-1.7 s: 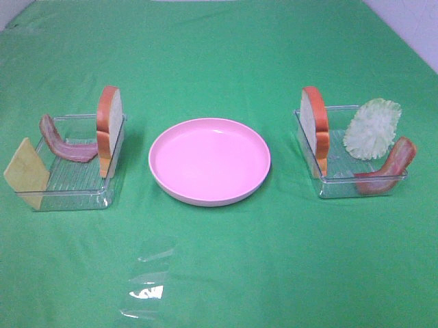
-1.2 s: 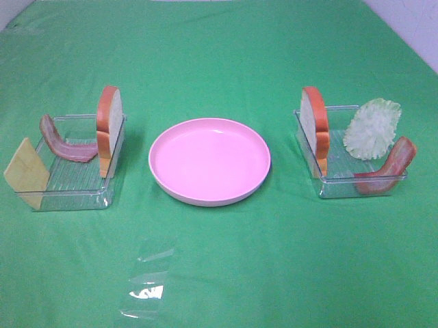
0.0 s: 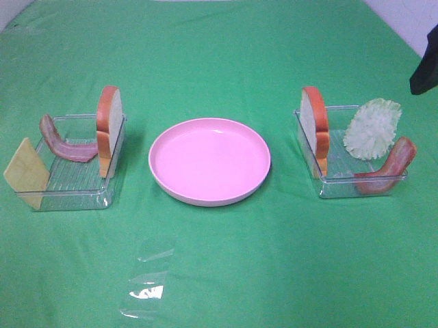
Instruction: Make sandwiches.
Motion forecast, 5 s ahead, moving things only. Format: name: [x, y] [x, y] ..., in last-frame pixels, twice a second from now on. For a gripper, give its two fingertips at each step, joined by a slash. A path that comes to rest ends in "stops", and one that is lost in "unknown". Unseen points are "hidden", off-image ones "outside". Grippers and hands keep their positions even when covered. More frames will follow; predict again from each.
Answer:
bread slice: [314, 131] [314, 131] [314, 131] [314, 131] [315, 131] [321, 125] [331, 96] [263, 87] [204, 102] [193, 132] [199, 147]
right gripper: [413, 94]/[437, 94] [362, 71]/[420, 73] [316, 83]/[379, 86] [294, 101]/[350, 105] [294, 118]/[334, 117] [311, 115]/[337, 110] [328, 83]/[352, 75] [261, 74]/[285, 67] [203, 89]/[226, 84] [191, 119]/[213, 114] [199, 132]/[228, 124]

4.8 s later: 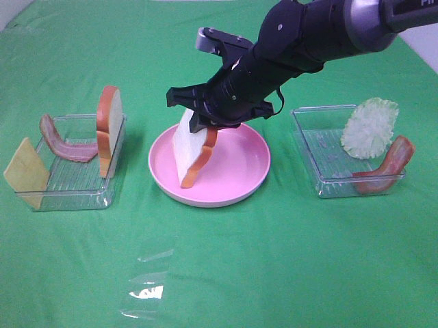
bread slice: [195, 143] [206, 151] [217, 159] stops
lettuce leaf: [370, 128] [370, 128] [370, 128] [370, 128] [370, 128] [370, 128] [370, 128] [370, 128] [369, 129] [369, 114] [373, 88]
right gripper: [193, 132]/[215, 127] [209, 132]/[247, 119] [224, 132]/[279, 110] [260, 81]/[320, 57] [330, 58]/[395, 51] [384, 55]/[437, 51] [378, 85]/[437, 84] [356, 112]/[408, 117] [366, 120]/[388, 120] [375, 106]/[381, 102] [376, 79]/[382, 76]

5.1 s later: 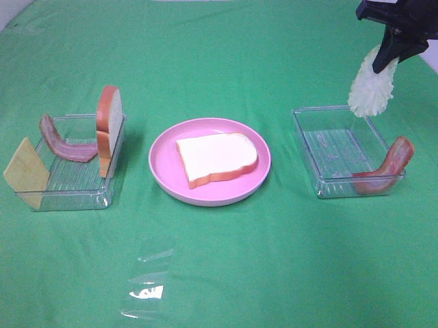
lettuce leaf: [374, 81] [319, 62] [269, 77] [220, 94] [187, 111] [200, 130] [211, 144] [218, 149] stops
right gripper: [376, 72]/[382, 69] [321, 52]/[326, 48] [270, 69]/[275, 65] [220, 88]/[225, 84] [187, 106]/[192, 102] [205, 123]/[209, 118] [215, 137]/[228, 130] [205, 148]/[253, 127] [220, 123]/[275, 99] [254, 89]/[314, 65] [314, 67]/[379, 55]

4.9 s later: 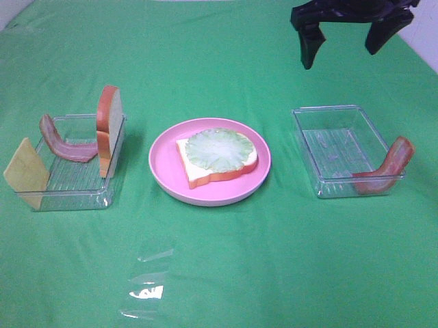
bacon strip: [387, 169] [387, 169] [387, 169] [387, 169] [387, 169] [387, 169] [385, 170] [383, 169] [385, 140] [344, 119] [274, 113]
right gripper: [307, 68]/[372, 54] [360, 60]/[418, 57] [393, 78]/[437, 79] [389, 118]/[435, 121] [383, 132]/[427, 137] [378, 147]/[418, 153] [387, 153]/[406, 154] [392, 152]/[398, 149] [391, 121]/[397, 119] [349, 100]/[356, 97] [281, 93]/[288, 90]

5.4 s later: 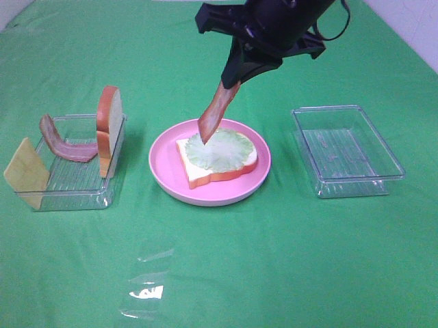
bacon strip: [218, 108] [190, 119] [191, 128] [199, 135] [208, 142] [214, 150] stops
right gripper: [227, 88]/[233, 85] [192, 102]/[199, 99] [194, 113]/[201, 109] [204, 123]/[213, 119] [214, 133]/[225, 129] [207, 126]/[258, 109] [226, 105]/[283, 83] [318, 96]/[384, 80] [406, 126]/[427, 119] outside outside

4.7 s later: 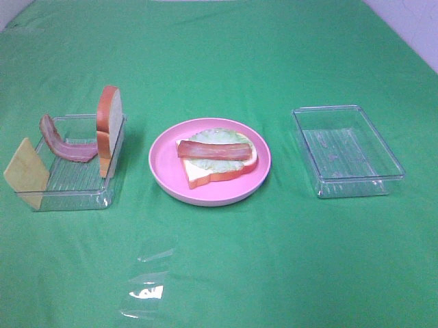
left gripper: outside outside outside outside outside outside outside outside outside [51, 100]/[0, 109] [65, 105]/[0, 114]

